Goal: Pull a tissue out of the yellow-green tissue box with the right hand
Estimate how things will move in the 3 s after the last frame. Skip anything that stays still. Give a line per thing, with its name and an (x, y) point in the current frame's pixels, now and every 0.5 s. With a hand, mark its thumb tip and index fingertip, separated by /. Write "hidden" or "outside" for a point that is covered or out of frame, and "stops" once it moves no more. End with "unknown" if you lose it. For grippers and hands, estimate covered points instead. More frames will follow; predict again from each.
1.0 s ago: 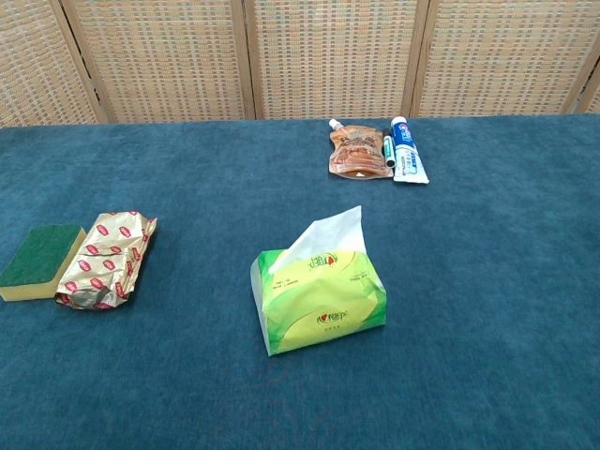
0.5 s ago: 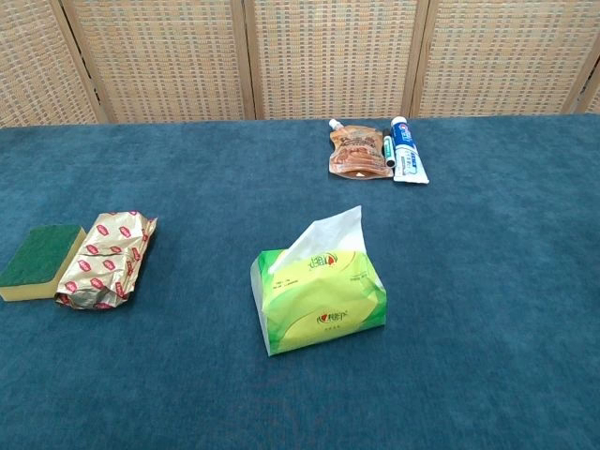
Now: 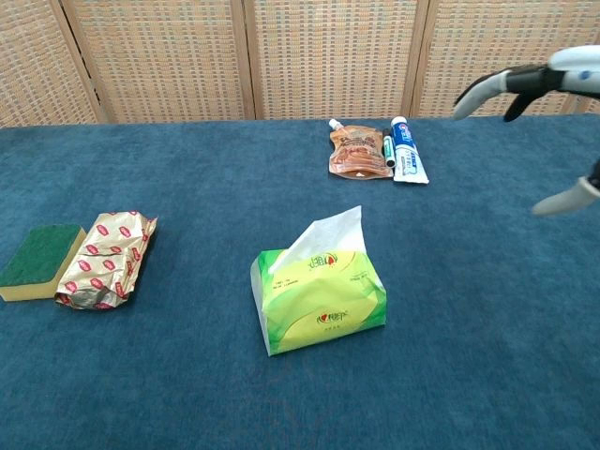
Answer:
white tissue: (324, 237) (324, 237) (325, 238) (329, 199) (375, 117) (436, 121) (433, 179)
five-fingered robot hand: (534, 210)/(456, 117) (404, 222)/(357, 174) (356, 234)/(332, 213) (349, 161)/(342, 154) (401, 41)/(394, 34) (457, 82)/(445, 64) (454, 178)/(432, 144)

